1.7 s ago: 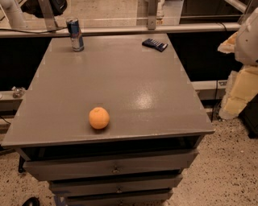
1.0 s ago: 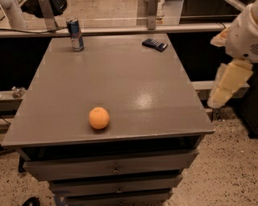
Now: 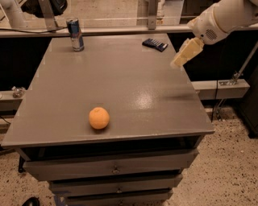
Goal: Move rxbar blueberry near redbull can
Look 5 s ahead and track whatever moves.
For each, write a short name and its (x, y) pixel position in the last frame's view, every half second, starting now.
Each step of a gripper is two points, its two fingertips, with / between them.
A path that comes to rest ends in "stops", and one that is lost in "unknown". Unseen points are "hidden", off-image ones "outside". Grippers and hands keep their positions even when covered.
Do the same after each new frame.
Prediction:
dark blue rxbar blueberry bar: (155, 45) (155, 45) (155, 45) (155, 45) (155, 45) (155, 45) (155, 45) (153, 45) (152, 44) (151, 42) (147, 36)
robot gripper: (173, 66)/(176, 58) (170, 65)/(173, 57) (163, 61)/(166, 54) (153, 56)/(157, 50) (147, 53)/(151, 47) (144, 52)/(148, 45) (143, 52)/(148, 45) (144, 52)/(148, 45) (148, 49)/(150, 43) (149, 45)/(151, 40) (147, 39)/(149, 35)

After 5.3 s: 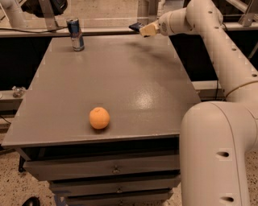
dark blue rxbar blueberry bar: (140, 30) (124, 24) (110, 24) (98, 30) (93, 37) (90, 43) (88, 47) (93, 50) stops
robot gripper: (141, 33)/(143, 28) (125, 27)/(127, 23) (112, 27)/(114, 23) (101, 33)/(103, 29) (95, 40)/(97, 35) (91, 46)/(93, 41) (90, 49)/(92, 45) (90, 49)/(93, 44) (87, 54)/(93, 46) (93, 52)/(98, 45) (104, 48)/(108, 42)

